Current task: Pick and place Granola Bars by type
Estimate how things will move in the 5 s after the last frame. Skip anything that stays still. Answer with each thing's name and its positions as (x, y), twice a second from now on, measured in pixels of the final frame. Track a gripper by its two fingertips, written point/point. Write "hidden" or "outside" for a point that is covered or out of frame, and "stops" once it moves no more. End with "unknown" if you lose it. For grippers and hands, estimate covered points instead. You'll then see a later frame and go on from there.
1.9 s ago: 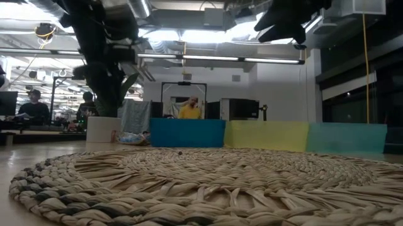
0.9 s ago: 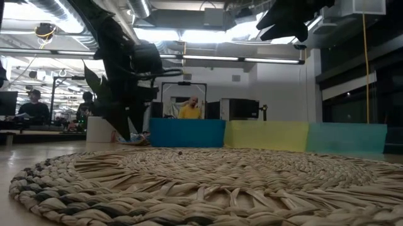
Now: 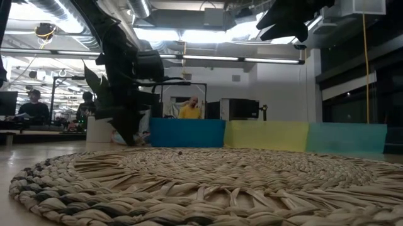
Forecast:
beige wrapped granola bar: (131, 133) (132, 132) (134, 116) (150, 71) (167, 38) (175, 29) (182, 43) (191, 70) (201, 91) (200, 111) hidden
robot's left gripper: (133, 146)/(130, 148) (136, 140)/(135, 140) (143, 114)/(143, 114) (159, 58)/(159, 57) (171, 22)/(172, 20) (179, 9)/(179, 8) (190, 21)/(190, 21) (196, 61)/(196, 60) (208, 82)/(208, 81) (206, 105)/(206, 105) (199, 120)/(200, 120)
robot's right gripper: (258, 27)/(262, 37) (258, 27)/(262, 37) (258, 27)/(262, 37) (258, 28)/(262, 37) (255, 22)/(259, 32) (253, 21)/(256, 29) (253, 24)/(256, 30) (252, 22)/(255, 28) (253, 24)/(256, 29) stops

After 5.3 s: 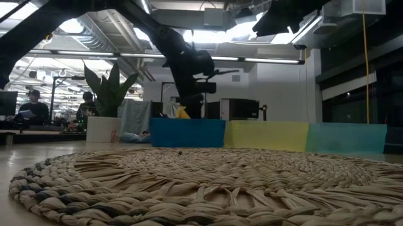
brown patterned granola bar: (142, 136) (142, 136) (142, 136) (142, 136) (142, 136) (142, 136) (142, 136) (142, 136) (142, 136) (143, 133) (147, 124)
robot's left gripper: (201, 126)/(201, 126) (199, 130)/(199, 131) (207, 97)/(207, 99) (172, 92)/(172, 91) (163, 107)/(163, 107) (161, 118)/(161, 120) (158, 128)/(157, 130) (154, 135)/(154, 138) (153, 138)/(153, 139) (152, 136)/(152, 136) (158, 126)/(158, 126)
robot's right gripper: (254, 29)/(258, 34) (255, 30)/(258, 35) (256, 32)/(259, 36) (256, 32)/(259, 37) (256, 39)/(259, 42) (253, 45)/(257, 48) stops

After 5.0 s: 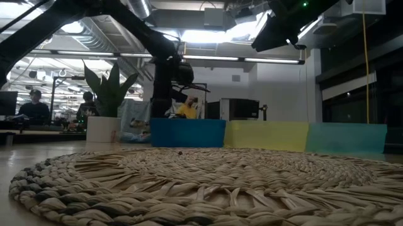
brown patterned granola bar: (147, 124) (163, 105) (187, 84) (216, 69) (239, 79) (253, 103) (259, 118) (260, 127) (260, 136) (261, 140) (261, 140)
robot's left gripper: (158, 126)/(158, 126) (172, 106)/(172, 106) (196, 80)/(196, 80) (230, 57)/(230, 57) (254, 70)/(254, 70) (269, 93)/(269, 93) (269, 112)/(269, 112) (264, 130)/(264, 130) (260, 131)/(262, 131) (254, 95)/(256, 95) (237, 69)/(240, 68)
robot's right gripper: (253, 46)/(258, 49) (254, 46)/(258, 50) (260, 46)/(264, 49) (285, 36)/(289, 40) (299, 29)/(303, 33) stops

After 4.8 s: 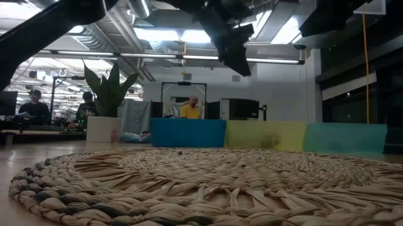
blue and white granola bar: (131, 137) (131, 137) (131, 137) (131, 137) (131, 137) (131, 137) (131, 137) (131, 137) (131, 137) (138, 125) (153, 97)
robot's left gripper: (246, 76)/(249, 75) (222, 67)/(224, 66) (191, 77)/(191, 75) (174, 75)/(175, 71) (159, 87)/(160, 84) (151, 115)/(152, 114) (151, 125)/(151, 126) (149, 136)/(148, 139) (146, 139)/(146, 141) (146, 136)/(146, 136) (165, 97)/(165, 97)
robot's right gripper: (302, 29)/(304, 34) (302, 29)/(304, 34) (302, 29)/(304, 34) (302, 29)/(304, 34) (301, 28)/(304, 34) (299, 24)/(301, 30) (293, 30)/(296, 35) (289, 35)/(293, 40) stops

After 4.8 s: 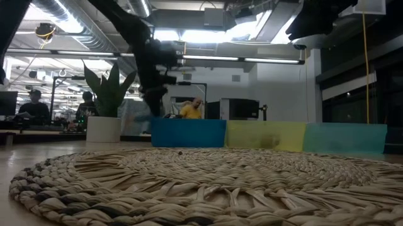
blue and white granola bar: (144, 117) (167, 67) (187, 22) hidden hidden hidden hidden hidden hidden hidden hidden
robot's left gripper: (156, 116)/(156, 117) (177, 65)/(178, 65) (196, 4)/(197, 3) outside outside outside outside outside outside outside outside
robot's right gripper: (288, 32)/(291, 38) (288, 32)/(291, 37) (271, 14)/(274, 21) outside/(238, 9) outside/(221, 2) outside outside outside outside outside (237, 3)/(236, 7)

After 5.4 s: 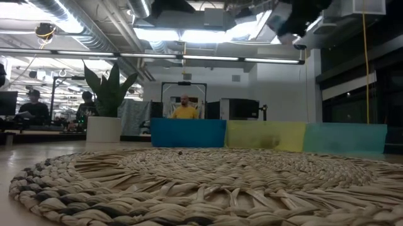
blue and white granola bar: (279, 26) (307, 48) (315, 75) (321, 101) (330, 121) (337, 144) stops
robot's left gripper: (195, 10)/(198, 0) (203, 21)/(205, 12) (204, 20)/(204, 13) (204, 20)/(204, 14) (205, 18)/(204, 12) (205, 18)/(204, 12) (205, 18)/(204, 12) (205, 18)/(204, 12) (202, 21)/(201, 15) (199, 27)/(199, 21) (197, 34)/(198, 30)
robot's right gripper: (278, 32)/(277, 35) (315, 57)/(316, 58) (319, 78)/(321, 79) (333, 118)/(335, 119) (342, 131)/(346, 131) (341, 131)/(347, 131) (339, 110)/(350, 113) (330, 60)/(339, 67) (353, 20)/(357, 38) (378, 14)/(376, 37) outside

